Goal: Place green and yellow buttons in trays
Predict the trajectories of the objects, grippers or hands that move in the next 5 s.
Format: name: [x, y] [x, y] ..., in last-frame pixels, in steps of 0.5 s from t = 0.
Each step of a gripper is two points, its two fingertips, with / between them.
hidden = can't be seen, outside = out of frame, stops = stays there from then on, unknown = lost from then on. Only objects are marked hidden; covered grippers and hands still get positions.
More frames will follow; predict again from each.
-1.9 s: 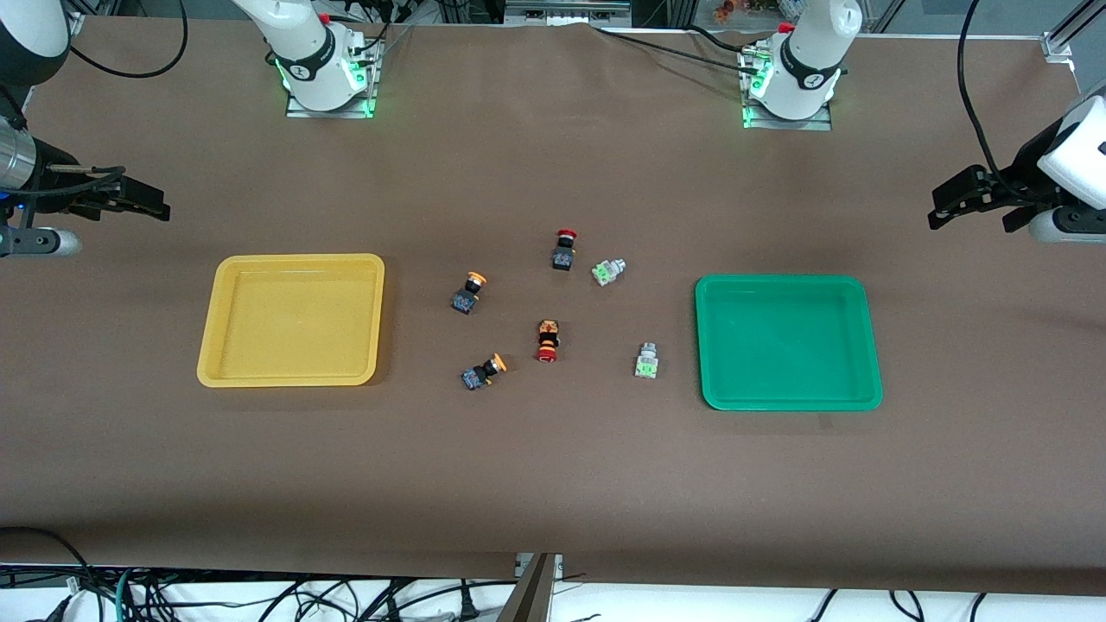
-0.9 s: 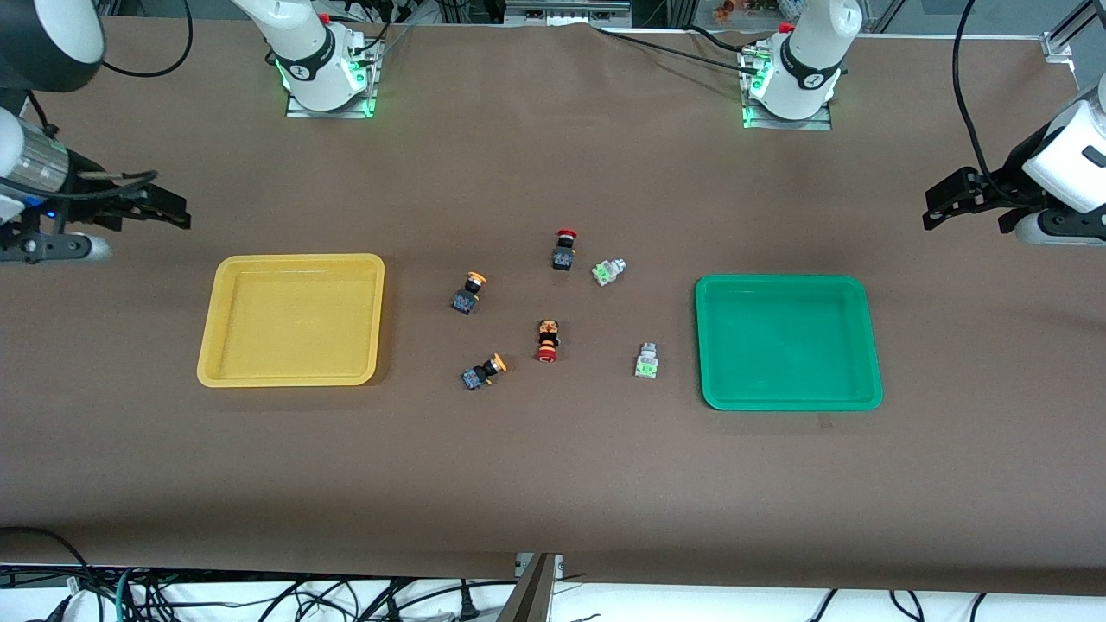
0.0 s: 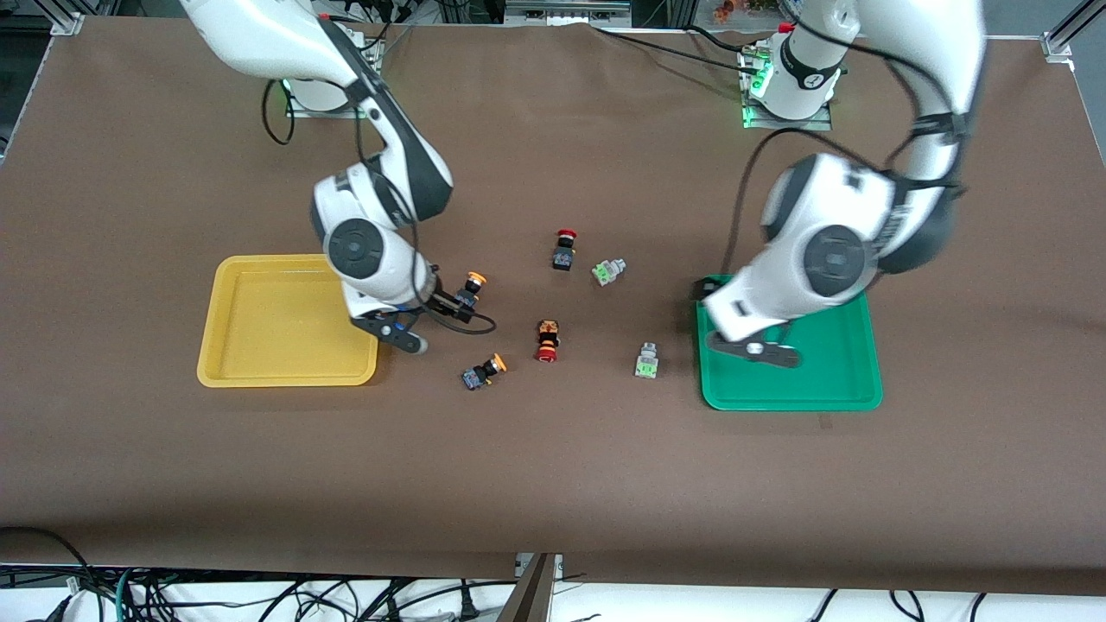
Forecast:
yellow-capped black button: [468, 294] [468, 294] [468, 294] hidden hidden [301, 304] hidden hidden [301, 306] stops
green and white button: [646, 361] hidden hidden hidden hidden hidden hidden hidden [757, 327] stops
robot's left gripper: [710, 299]/[762, 312] [637, 341]/[683, 356] [621, 352]/[663, 369] [632, 359]/[653, 368] [667, 324]/[688, 331] [750, 326]/[770, 335] [728, 321]/[765, 339] [624, 268]/[659, 300] [602, 261]/[627, 296] [591, 244]/[611, 280] [593, 260]/[605, 278]
robot's right gripper: [417, 294]/[459, 314] [446, 290]/[484, 309] [456, 283]/[485, 298] [437, 297]/[454, 307] [330, 296]/[349, 304] [292, 294]/[311, 300] [284, 295]/[322, 305] [349, 315]/[390, 341] [447, 354]/[467, 394] [472, 360]/[488, 398] [469, 366]/[485, 393]

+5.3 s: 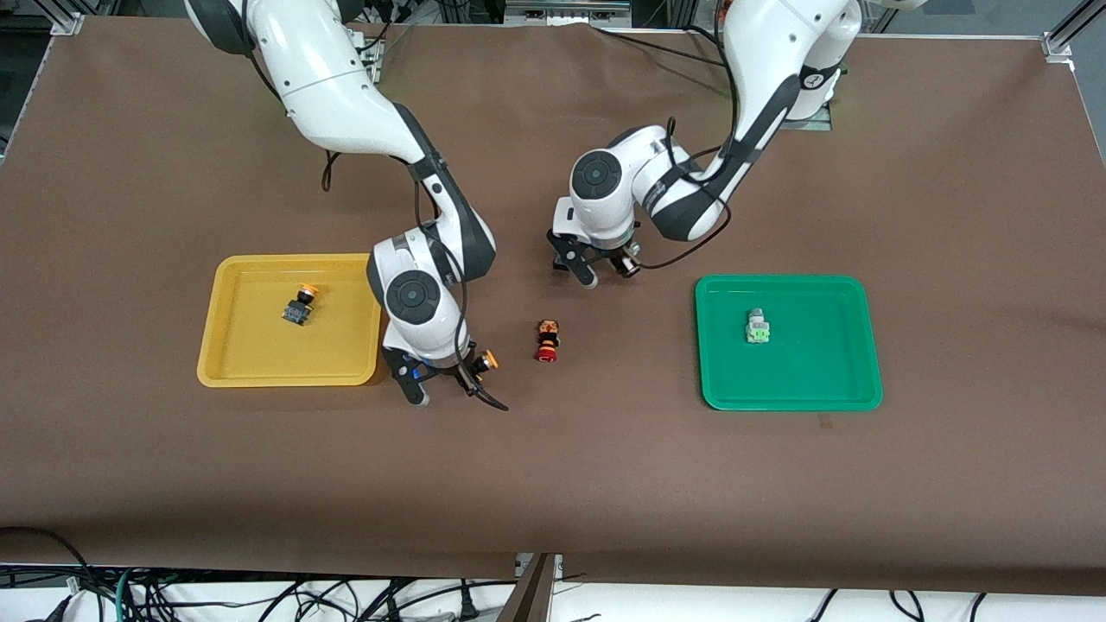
yellow-capped black button: [475, 366] [406, 329] [351, 299] [352, 289] stops
green and white button: [624, 256] [681, 232] hidden hidden [821, 356] stops
robot's left gripper: [611, 254]/[622, 268] [721, 258]/[740, 268] [827, 330]/[850, 332] [809, 356]/[840, 356] [826, 327]/[889, 326] [909, 264]/[983, 262] [897, 212]/[965, 211] stops
robot's right gripper: [462, 368]/[471, 384] [384, 327]/[400, 341] [334, 297]/[351, 306] [329, 289]/[363, 304] [278, 289]/[326, 304] [153, 239]/[210, 251] [120, 224]/[177, 233] [119, 206]/[177, 208] stops

